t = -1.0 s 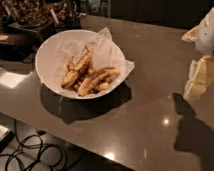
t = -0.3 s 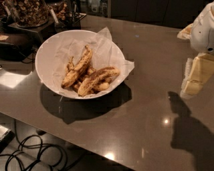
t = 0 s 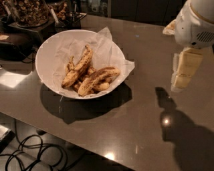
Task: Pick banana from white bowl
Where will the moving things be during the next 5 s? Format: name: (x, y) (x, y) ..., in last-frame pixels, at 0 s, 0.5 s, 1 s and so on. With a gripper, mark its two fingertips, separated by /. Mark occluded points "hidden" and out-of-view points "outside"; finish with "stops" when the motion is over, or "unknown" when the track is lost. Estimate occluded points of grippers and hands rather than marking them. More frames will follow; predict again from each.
robot gripper with yellow fingers: (177, 91)/(176, 70) (170, 87)/(168, 67) (163, 85)/(161, 66) (154, 83)/(151, 65) (148, 82)/(145, 65) (141, 81)/(138, 65) (133, 80)/(130, 64) (125, 83)/(122, 67) (119, 86)/(116, 70) (113, 82)/(108, 64) (110, 79)/(104, 62)

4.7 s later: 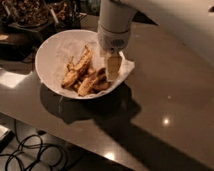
brown-spotted banana: (97, 79) (97, 79) (97, 79) (97, 79) (97, 79) (97, 79) (99, 78) (101, 76) (101, 75) (101, 76) (100, 81)
robot gripper with yellow fingers: (111, 80)/(105, 62) (109, 79)/(104, 62) (107, 78)/(102, 63) (106, 81)/(102, 66) (106, 82)/(102, 69) (106, 81)/(103, 70) (108, 80)/(105, 69) (110, 78)/(108, 67) (112, 77)/(109, 65) (113, 78)/(110, 65) (112, 85)/(110, 69)

